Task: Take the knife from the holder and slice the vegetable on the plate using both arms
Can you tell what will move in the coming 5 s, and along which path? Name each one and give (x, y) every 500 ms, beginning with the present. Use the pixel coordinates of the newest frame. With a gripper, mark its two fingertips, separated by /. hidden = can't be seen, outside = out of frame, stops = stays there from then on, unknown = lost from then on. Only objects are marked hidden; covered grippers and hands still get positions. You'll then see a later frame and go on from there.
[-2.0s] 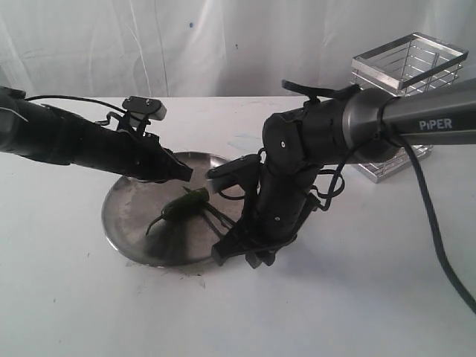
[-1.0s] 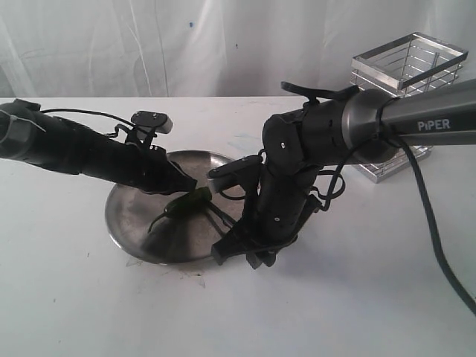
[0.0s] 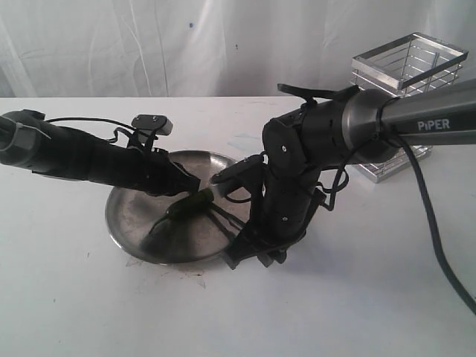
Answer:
black knife: (234, 220) (234, 222) (234, 220) (234, 211) (233, 207) (228, 211) (223, 214) (219, 216) (218, 216) (218, 217) (217, 213)
robot's left gripper: (200, 190)/(202, 191) (201, 190)/(203, 190) (203, 133)/(204, 134) (163, 113)/(165, 114) (171, 151)/(173, 152) (185, 149)/(187, 150) (200, 166)/(202, 167) (208, 174)/(210, 174) (192, 152)/(193, 152) (166, 143)/(168, 144) (186, 144)/(187, 144)
robot's right gripper: (264, 263)/(274, 255) (266, 266)/(276, 259) (267, 268)/(277, 260) (261, 245)/(272, 238) (255, 266)/(267, 260) (244, 269)/(256, 263) (244, 268)/(255, 262) (243, 268)/(254, 261) (242, 267)/(253, 261) (243, 272)/(254, 265) (238, 264)/(250, 259)

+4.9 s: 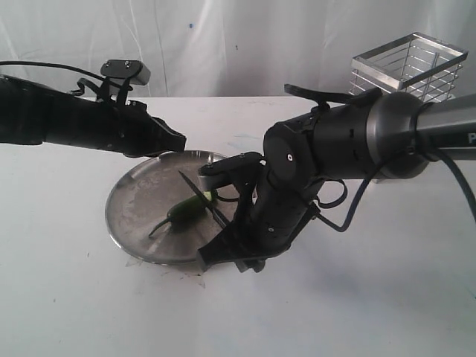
robot's left gripper: (185, 142)/(187, 142) (186, 143)/(188, 144) (186, 143)/(188, 144) (186, 143)/(188, 144) (186, 143)/(188, 144) (188, 153)/(189, 153) (189, 167)/(191, 167) (193, 160)/(195, 161) (199, 176)/(201, 176) (205, 168)/(207, 169) (200, 168)/(202, 168)
robot's right gripper: (239, 268)/(251, 262) (240, 267)/(252, 262) (240, 276)/(253, 271) (236, 271)/(248, 266) (235, 271)/(247, 266) (236, 277)/(248, 272) (236, 277)/(248, 272) (236, 277)/(247, 272) (237, 279)/(248, 274) stops

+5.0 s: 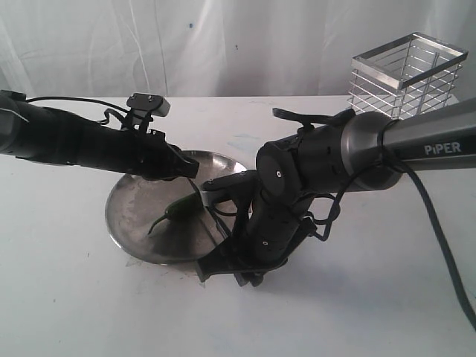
robot's left gripper: (200, 168)/(202, 168) (200, 191)/(202, 192) (197, 194)/(199, 195) (205, 159)/(206, 159) (205, 183)/(206, 184) (207, 207)/(209, 208) (210, 217)/(212, 217) (209, 193)/(211, 193) (202, 176)/(204, 176) (198, 147)/(200, 148) (210, 180)/(212, 179)

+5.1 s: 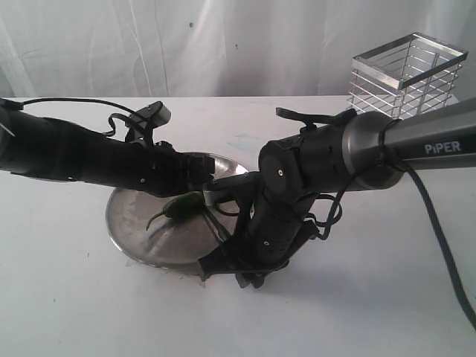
green chili pepper: (179, 206) (179, 207) (179, 207) (177, 208) (175, 209) (174, 210) (174, 210) (172, 213) stops
thin pepper slice: hidden hidden hidden hidden hidden hidden hidden hidden (204, 195) (201, 186) (199, 192)
robot's left gripper: (214, 184)/(216, 183) (211, 200)/(213, 200) (208, 203)/(210, 203) (211, 198)/(213, 198) (215, 203)/(217, 204) (208, 214)/(210, 214) (210, 216)/(212, 217) (210, 202)/(212, 202) (164, 128)/(166, 129) (157, 117)/(159, 118) (195, 174)/(197, 175)
robot's right gripper: (239, 284)/(251, 279) (239, 284)/(251, 279) (239, 284)/(251, 279) (239, 284)/(251, 279) (239, 284)/(251, 279) (238, 285)/(250, 280) (242, 290)/(254, 285) (243, 288)/(255, 283) (244, 286)/(256, 281) (240, 268)/(253, 263) (253, 277)/(264, 271)

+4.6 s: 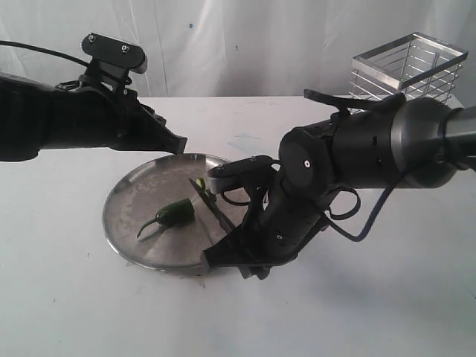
black knife: (221, 218) (225, 221) (228, 224) (235, 204) (242, 170) (239, 177) (235, 188) (234, 193) stops
thin pepper slice: (200, 184) (199, 194) (198, 204) (197, 208) stops
robot's left gripper: (162, 121)/(165, 122) (203, 176)/(205, 177) (206, 184)/(208, 185) (197, 142)/(199, 143) (116, 147)/(119, 149) (125, 169)/(128, 171) (131, 169)/(134, 171) (122, 152)/(125, 153) (107, 159)/(110, 160) stops
robot's right gripper: (241, 272)/(254, 268) (253, 277)/(264, 270) (254, 276)/(265, 269) (252, 264)/(263, 257) (260, 214)/(271, 209) (264, 228)/(274, 223) (249, 219)/(263, 212) (279, 185)/(282, 183) (354, 143)/(354, 143) (457, 159)/(457, 159) outside

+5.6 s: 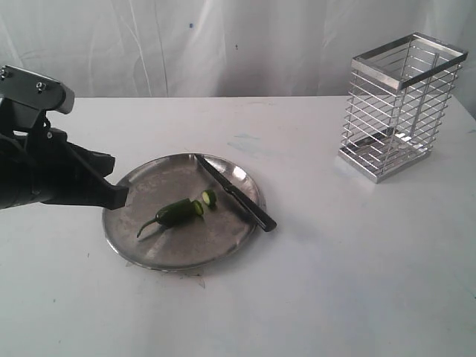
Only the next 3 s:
robot's left gripper: (107, 159)/(110, 160) (104, 154)/(107, 155) outside outside outside stops

